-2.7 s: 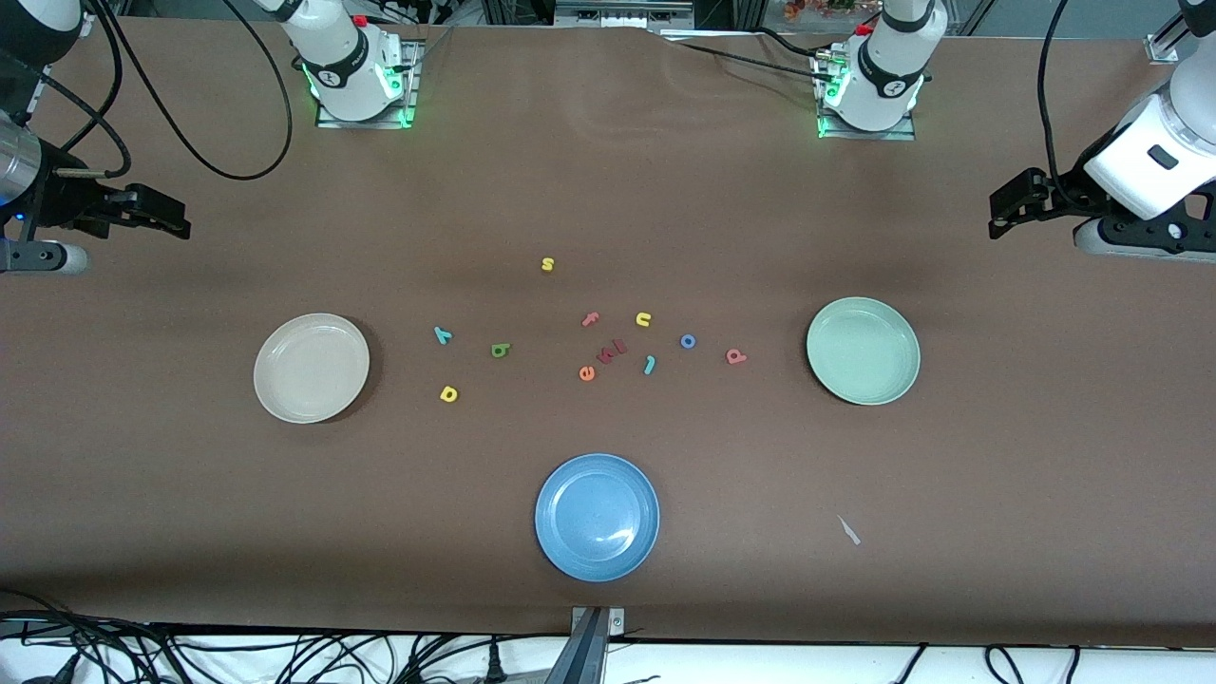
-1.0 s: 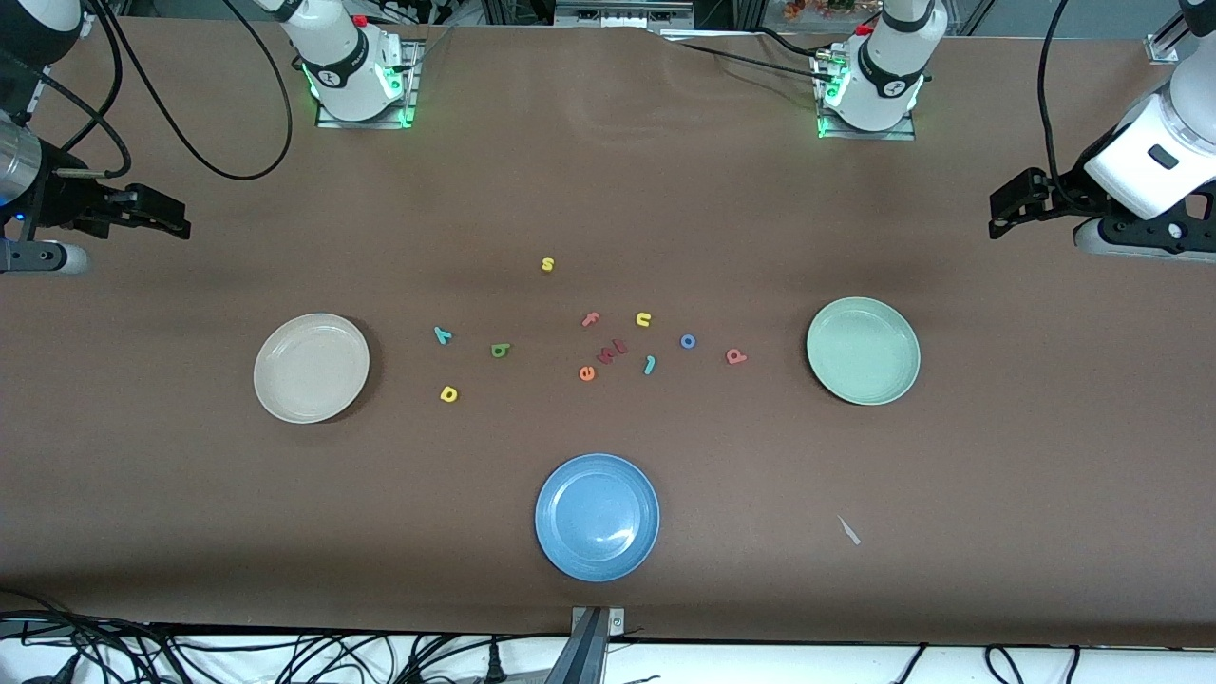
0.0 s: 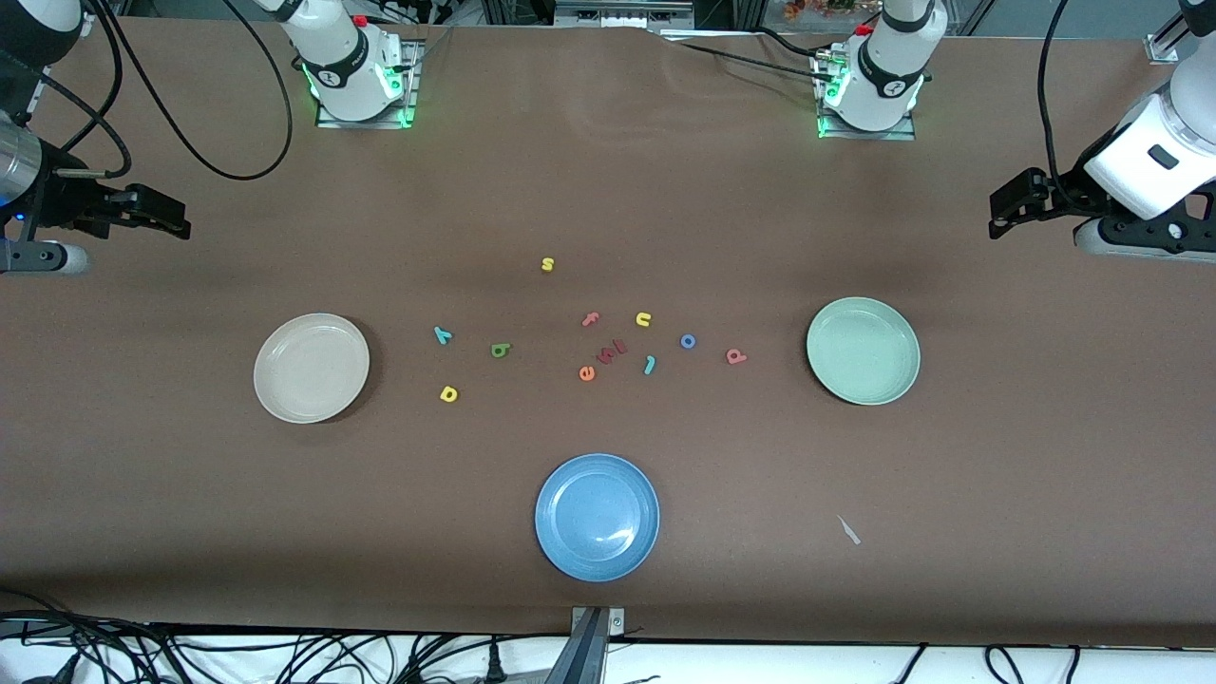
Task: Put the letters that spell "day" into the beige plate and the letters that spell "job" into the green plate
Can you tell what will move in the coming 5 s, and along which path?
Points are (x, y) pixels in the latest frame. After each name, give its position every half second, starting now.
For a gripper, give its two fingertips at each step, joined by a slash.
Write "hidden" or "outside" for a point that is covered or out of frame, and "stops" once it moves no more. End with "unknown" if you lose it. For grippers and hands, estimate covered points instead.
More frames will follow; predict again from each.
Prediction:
robot's left gripper: (992, 232)/(1070, 238) (992, 232)/(1070, 238) (993, 232)/(1071, 238) (982, 231)/(1059, 238) (930, 251)/(1001, 262) (834, 258)/(897, 278) (744, 284)/(798, 310) (687, 302)/(736, 330) (661, 325)/(711, 347) (659, 360)/(707, 369) (646, 359)/(674, 363)
robot's right gripper: (112, 232)/(185, 232) (127, 234)/(199, 234) (183, 259)/(252, 254) (233, 290)/(298, 282) (328, 327)/(384, 313) (384, 344)/(431, 323) (398, 354)/(441, 328) (417, 353)/(452, 330) (424, 351)/(450, 333) (432, 347)/(443, 340) (415, 348)/(426, 340)

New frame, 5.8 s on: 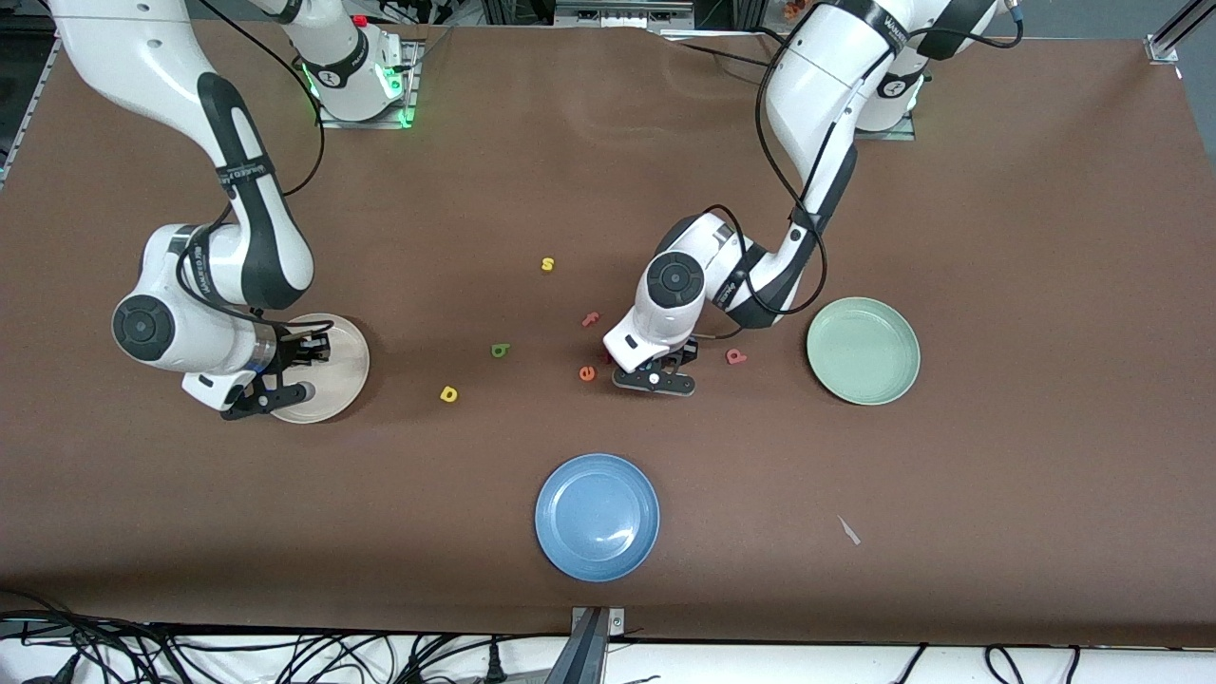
robot's left gripper: (639, 358)/(661, 361) (646, 363)/(652, 364) (686, 343)/(692, 343) (783, 335)/(790, 335) (831, 329)/(838, 329) (847, 327)/(853, 327) (845, 332)/(872, 330) (800, 321)/(854, 324) (730, 295)/(782, 307) (707, 296)/(755, 319) (702, 298)/(737, 336)
robot's right gripper: (309, 361)/(323, 357) (329, 365)/(371, 360) (375, 375)/(425, 368) (401, 386)/(450, 383) (417, 397)/(465, 395) (427, 397)/(461, 396) (433, 398)/(458, 397) (438, 398)/(454, 398) (437, 400)/(454, 399) (371, 382)/(388, 379) (321, 364)/(338, 360)

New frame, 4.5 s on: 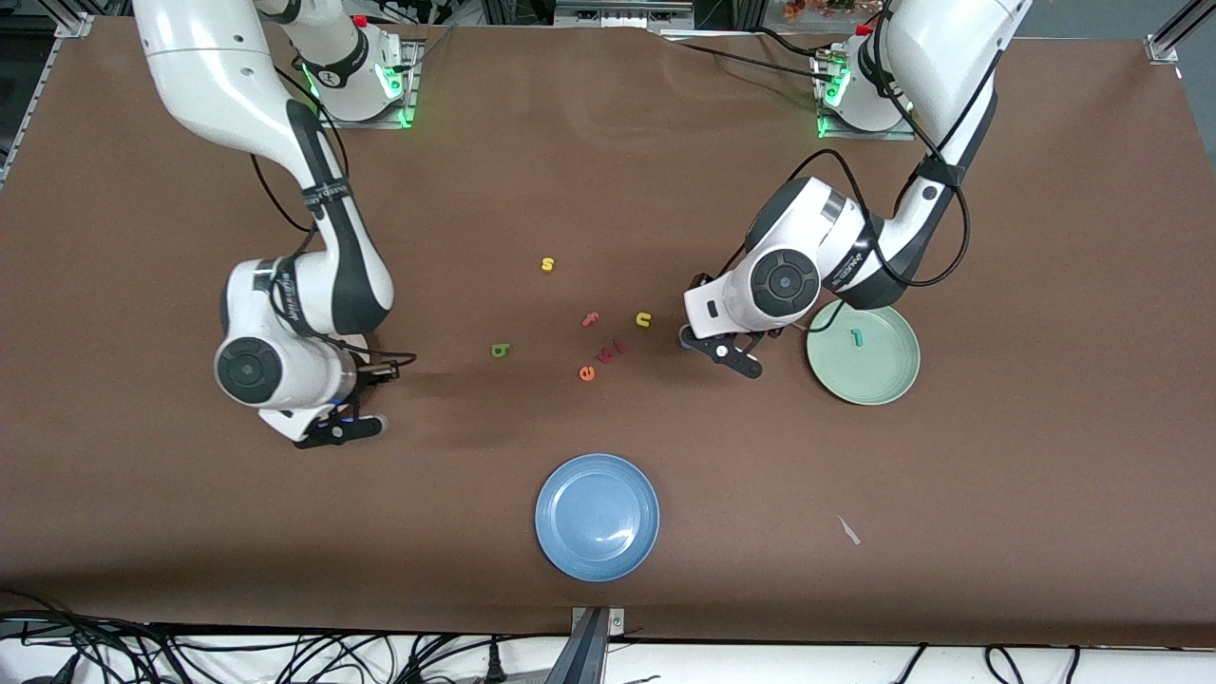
robot's left gripper: (706, 296)/(753, 322) (702, 299)/(736, 337) (704, 316)/(726, 360) (722, 328)/(739, 374) (725, 329)/(741, 375) (716, 324)/(733, 369) (725, 329)/(742, 371) (728, 335)/(741, 367) (732, 347)/(737, 359) (756, 341)/(761, 354) (811, 316)/(819, 328)
robot's right gripper: (366, 381)/(383, 377) (319, 365)/(336, 360) (305, 366)/(348, 354) (370, 353)/(421, 350) (442, 343)/(490, 350) (477, 344)/(525, 351) (482, 344)/(525, 351) (483, 347)/(518, 352) (486, 350)/(510, 352) stops

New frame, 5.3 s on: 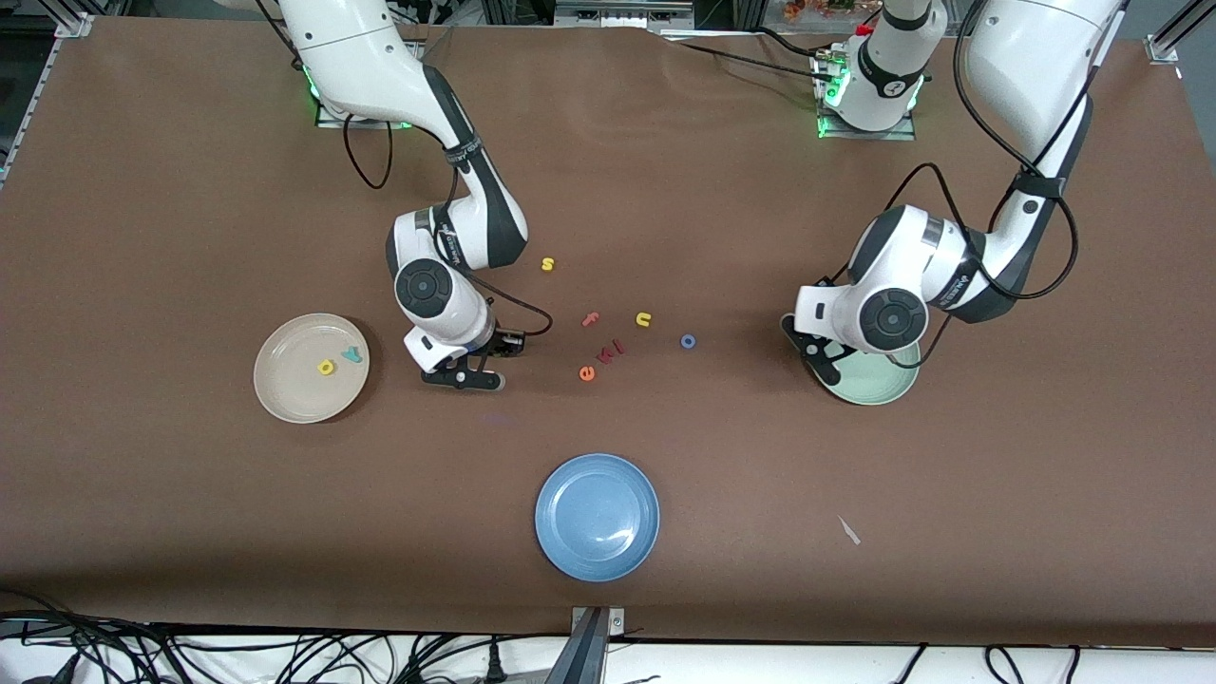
robot's left gripper: (832, 309)/(840, 319) (843, 299)/(851, 309) (826, 304)/(834, 314) (827, 309)/(835, 319) (827, 314)/(837, 327) (829, 315)/(848, 340) (807, 299)/(836, 341) (757, 292)/(795, 327) (708, 323)/(758, 338) (672, 329)/(715, 334) (673, 334)/(706, 337)
robot's right gripper: (489, 351)/(504, 353) (440, 360)/(456, 360) (348, 364)/(364, 363) (266, 356)/(286, 356) (253, 360)/(306, 360) (290, 352)/(343, 355) (288, 339)/(344, 341) (299, 316)/(358, 319) (251, 281)/(314, 282) (159, 230)/(227, 237) (117, 222)/(188, 223)

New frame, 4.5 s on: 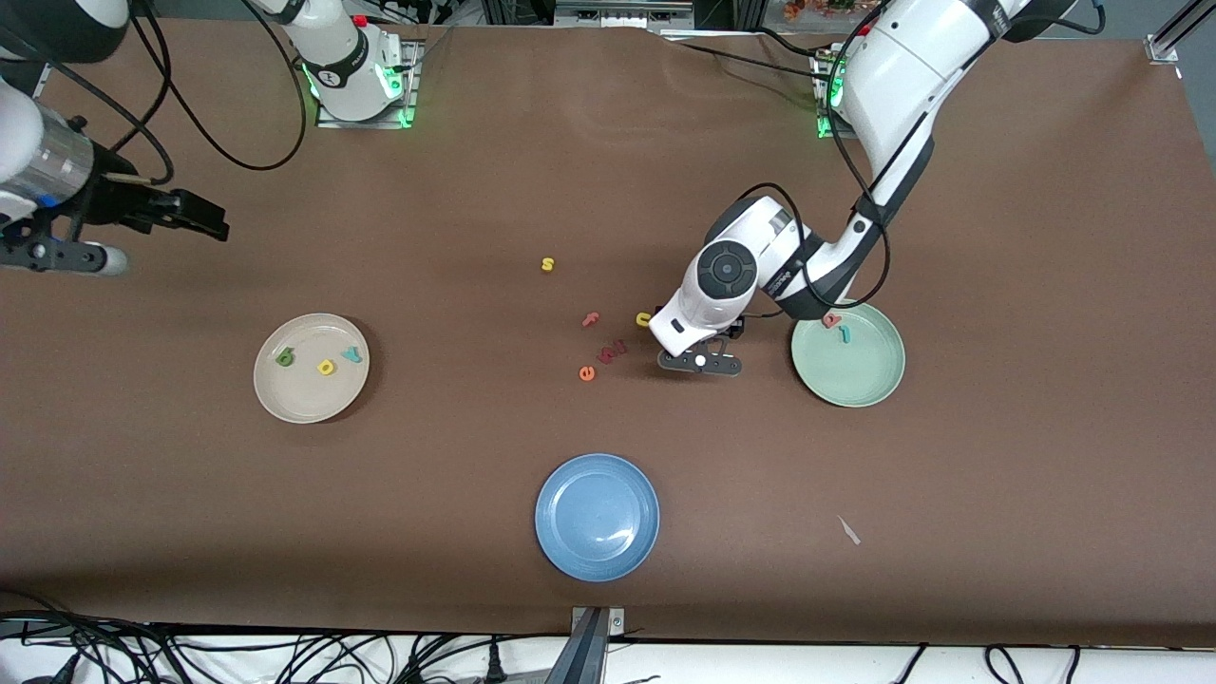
robot's left gripper: (671, 329)/(713, 334) (673, 334)/(706, 337) (674, 337)/(700, 339) (684, 341)/(696, 342) (734, 346)/(748, 347) (793, 347)/(807, 350) (830, 356)/(844, 358) (817, 360)/(848, 365) (800, 348)/(855, 359) (826, 324)/(893, 332) (965, 279)/(1040, 278)
robot's right gripper: (154, 228)/(223, 235) (114, 222)/(185, 223) (99, 222)/(172, 224) (98, 225)/(171, 227) (98, 234)/(171, 235) stops

